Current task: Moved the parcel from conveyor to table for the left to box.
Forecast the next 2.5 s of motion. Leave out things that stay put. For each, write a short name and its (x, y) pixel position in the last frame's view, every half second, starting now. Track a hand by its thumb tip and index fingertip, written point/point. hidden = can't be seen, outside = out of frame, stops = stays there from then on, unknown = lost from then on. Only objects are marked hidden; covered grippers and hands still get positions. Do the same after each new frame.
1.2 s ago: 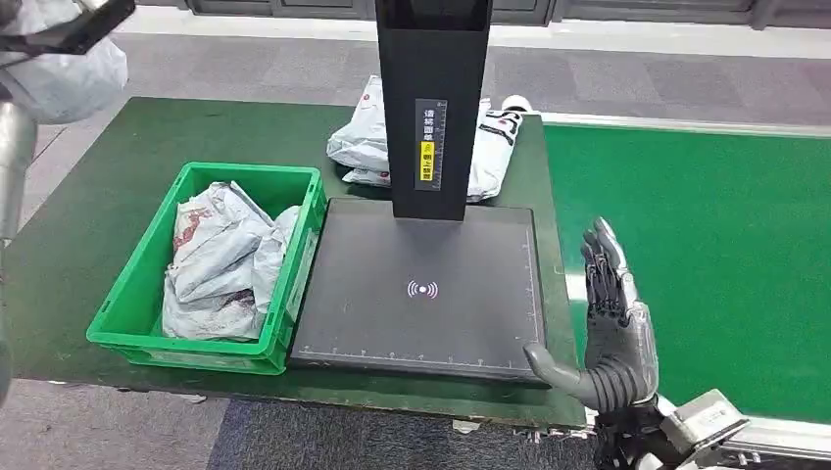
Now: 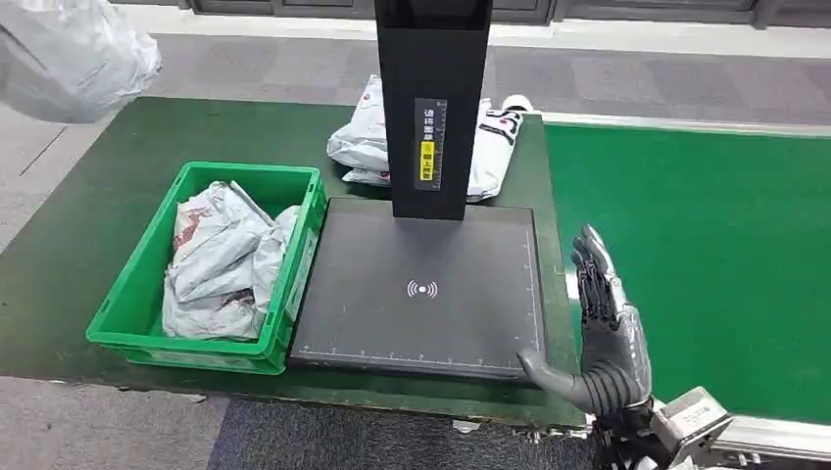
white plastic parcel: (74, 55) (188, 99) (210, 130) (201, 126) (182, 157) (161, 197)
left robot hand: outside (162, 55)/(192, 43) (192, 64)/(216, 52) (147, 56)/(168, 35) (141, 75)/(171, 48) (145, 101)/(186, 70)
right robot hand: (522, 353)/(587, 226) (531, 361)/(597, 235) (539, 370)/(600, 247) stops

